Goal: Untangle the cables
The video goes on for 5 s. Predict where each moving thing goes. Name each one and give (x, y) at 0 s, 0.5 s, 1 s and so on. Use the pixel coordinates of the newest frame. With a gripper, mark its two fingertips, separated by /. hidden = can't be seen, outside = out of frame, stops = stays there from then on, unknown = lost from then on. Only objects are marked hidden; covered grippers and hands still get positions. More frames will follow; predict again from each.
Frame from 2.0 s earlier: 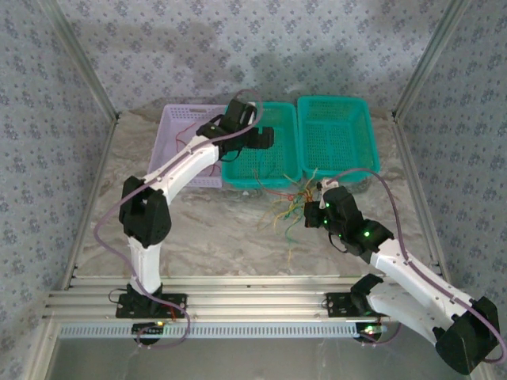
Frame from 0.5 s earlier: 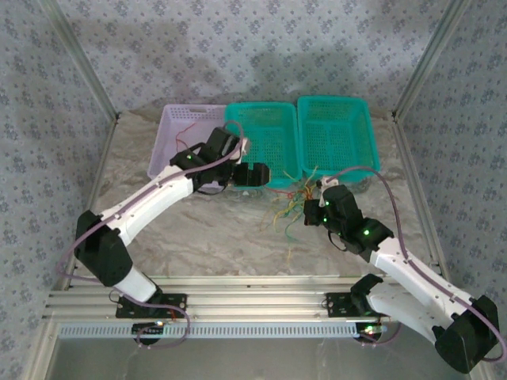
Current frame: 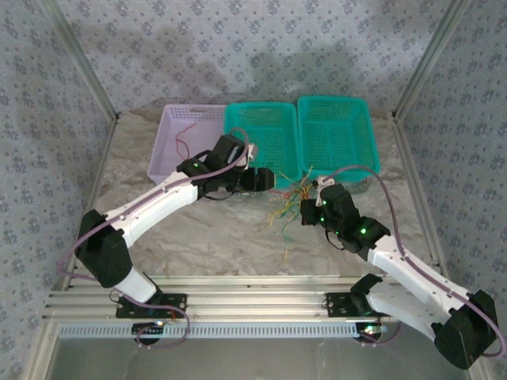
red cable: (285, 193) (284, 194) (283, 191) (267, 187) (249, 183) (228, 182) (218, 182) (218, 180) (219, 181) (214, 177) (200, 169)
green cable: (292, 204) (290, 204) (293, 201) (293, 199) (294, 200) (287, 206) (276, 208) (269, 208) (265, 207) (273, 204) (283, 208)
green cable: (290, 222) (289, 223) (292, 221) (292, 220) (288, 223) (278, 221) (269, 217) (264, 215) (263, 215) (273, 216) (282, 216)
yellow cable: (292, 205) (291, 205) (293, 203) (295, 201) (297, 201) (288, 207) (272, 213) (264, 215) (261, 215) (271, 209) (285, 211)
short yellow cable: (280, 211) (280, 211) (283, 209) (282, 208) (284, 205) (279, 206) (262, 210) (253, 212) (253, 212) (267, 204) (272, 205)
robot's left gripper: (255, 185)/(272, 183) (265, 187)/(266, 187) (254, 179)/(254, 179) (219, 170)/(219, 170) (199, 170)/(199, 170) (186, 167)/(186, 167) (176, 164)/(176, 164) (179, 164)/(179, 164) (182, 167)/(182, 167) (172, 162)/(172, 162) (147, 151)/(147, 151)
robot's right gripper: (303, 203)/(303, 203) (302, 203)/(302, 203) (307, 202)/(307, 202) (314, 199)/(314, 199) (316, 200)/(316, 201) (313, 198)/(324, 201) (313, 199)/(327, 204) (281, 210)/(298, 213) (276, 203)/(283, 205) (293, 201)/(293, 201) (317, 211)/(317, 211)

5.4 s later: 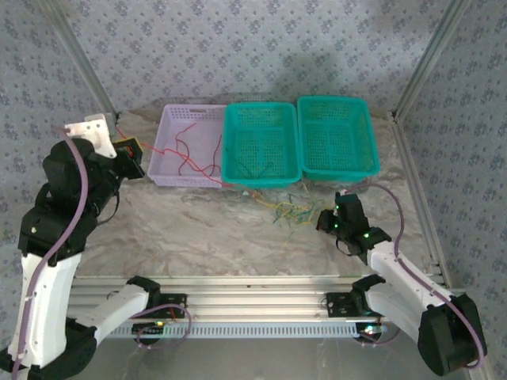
red cable: (189, 162) (186, 162) (182, 162) (175, 153) (178, 144) (194, 146) (204, 138) (207, 139) (209, 141) (208, 142) (196, 131)
green cable: (291, 211) (284, 210) (277, 210) (273, 210) stops
green cable: (289, 216) (285, 219) (281, 222) (279, 225) stops
yellow cable: (295, 212) (291, 213) (286, 215) (282, 215) (281, 215) stops
short yellow cable: (276, 206) (275, 210) (275, 214) (275, 216) (274, 216) stops
robot's left gripper: (133, 140)/(133, 140) (153, 140)/(153, 140) (165, 155)/(165, 155) (133, 138)/(133, 138) (152, 118)/(152, 118) (173, 127)/(173, 127) (182, 134)/(182, 134) (189, 148)/(189, 148) (190, 153)/(193, 153) (189, 159)/(189, 159) (171, 140)/(171, 140)
robot's right gripper: (322, 217)/(322, 217) (320, 213)/(321, 213) (301, 208)/(301, 208) (302, 209)/(303, 209) (299, 209)/(300, 209) (298, 208)/(298, 208) (298, 208)/(298, 208) (297, 209)/(297, 209) stops

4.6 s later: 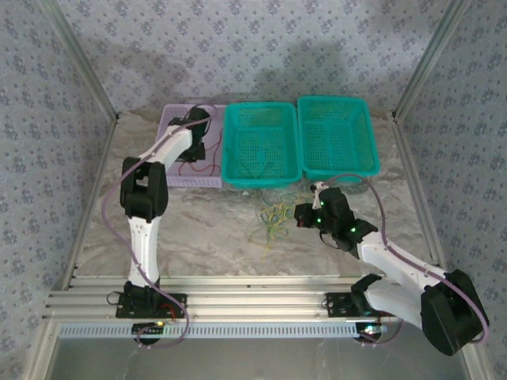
red cable: (208, 142) (193, 128) (184, 133) (185, 168) (186, 169) (185, 170) (184, 171) (182, 171) (181, 168) (184, 162) (191, 159)
robot's left gripper: (187, 159)/(187, 159) (167, 133)/(167, 133) (148, 130)/(148, 130) (140, 121)/(140, 121) (142, 147)/(156, 140) (122, 176)/(134, 155) (132, 185)/(142, 161) (135, 179)/(139, 170) (125, 165)/(125, 165) (152, 127)/(152, 127) (165, 122)/(165, 122)

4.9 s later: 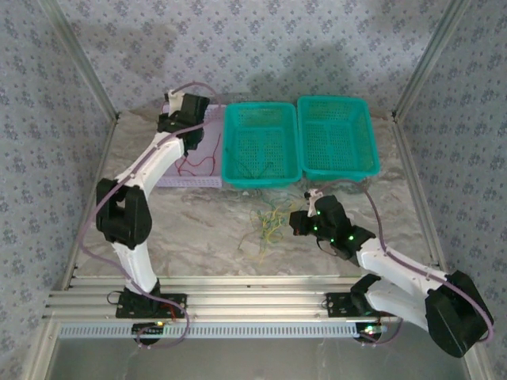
red cable: (191, 159) (193, 159) (193, 154) (189, 150) (184, 148) stops
green cable: (268, 214) (267, 216) (266, 217) (264, 219) (263, 217) (260, 213) (257, 211) (254, 210) (252, 209) (251, 208) (242, 201)
yellow cable: (273, 223) (273, 226) (273, 226) (273, 226) (272, 223) (269, 215) (267, 213) (266, 211) (266, 210) (267, 209) (278, 203)
short yellow cable: (264, 222) (264, 224) (263, 225) (262, 225) (261, 222) (257, 218) (253, 217) (249, 216) (248, 216) (249, 215) (249, 206)
robot's left gripper: (163, 120)/(163, 120) (169, 141)/(169, 141) (176, 151)/(176, 151) (171, 147)/(183, 150) (165, 136)/(190, 138) (195, 149)/(222, 145) (228, 176)/(248, 170) (235, 198)/(253, 190) (242, 196)/(250, 191) (243, 192)/(244, 192) (211, 178)/(212, 178)
robot's right gripper: (290, 216)/(290, 216) (290, 219)/(290, 219) (289, 219)/(290, 219) (289, 219)/(290, 219) (288, 215)/(288, 215) (281, 206)/(282, 206) (275, 206)/(275, 206) (274, 203)/(274, 203) (269, 207)/(269, 207) (271, 206)/(271, 206) (299, 201)/(299, 201)

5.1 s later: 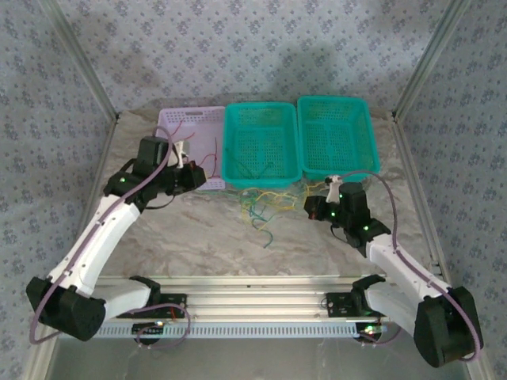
green cable: (239, 199) (183, 192) (191, 192) (202, 189) (214, 186) (226, 182) (226, 180) (202, 179) (200, 188) (209, 183) (229, 185)
yellow cable: (281, 202) (299, 211) (292, 220) (288, 222) (286, 223) (283, 224) (286, 226) (296, 220) (308, 215) (308, 222) (307, 226)
short yellow cable: (250, 204) (194, 197) (191, 194) (200, 190) (212, 185) (224, 181) (223, 178) (195, 177) (190, 188) (200, 188) (221, 188)
robot's left gripper: (204, 177)/(205, 177) (183, 165)/(183, 165) (185, 163)/(185, 163) (201, 160)/(201, 160) (216, 157)/(217, 157) (218, 150)/(219, 150) (215, 149)/(215, 149) (189, 145)/(190, 145) (193, 156)/(193, 155) (205, 155)/(205, 154) (222, 154)/(222, 153)
robot's right gripper: (305, 201)/(305, 201) (323, 206)/(323, 206) (316, 212)/(316, 212) (292, 202)/(305, 201) (253, 213)/(266, 204) (236, 218)/(248, 210) (247, 209)/(247, 209) (292, 198)/(292, 198) (301, 173)/(301, 173) (285, 179)/(290, 179) (258, 193)/(269, 189)

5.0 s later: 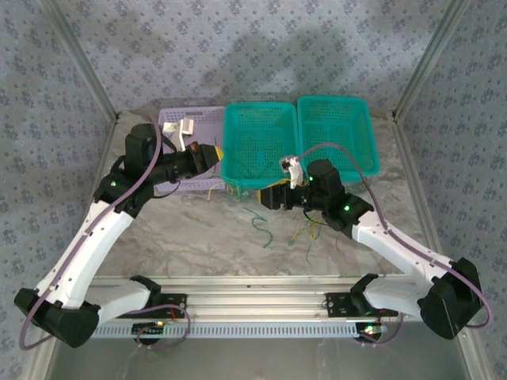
green cable: (229, 185) (231, 186) (231, 185) (233, 179) (231, 180) (235, 178) (239, 175) (240, 174) (241, 175) (235, 178) (237, 176)
short yellow cable: (221, 188) (223, 188) (223, 187) (226, 182) (225, 182) (228, 180) (233, 177) (234, 177) (234, 177) (228, 181) (229, 178)
robot's left gripper: (221, 154)/(222, 154) (223, 153)/(224, 153) (224, 154)/(224, 154) (224, 147)/(225, 147) (224, 147)/(224, 147) (227, 147)/(227, 147) (231, 140)/(231, 140) (231, 141)/(232, 141) (231, 140)/(231, 140) (223, 144)/(223, 144) (224, 142)/(224, 142)
robot's right gripper: (258, 193)/(269, 189) (255, 188)/(271, 181) (258, 189)/(276, 177) (256, 190)/(274, 183) (260, 166)/(285, 156) (257, 178)/(279, 167) (250, 193)/(268, 183) (250, 189)/(262, 181) (257, 178)/(260, 175) (273, 176)/(273, 175) (256, 190)/(268, 181)

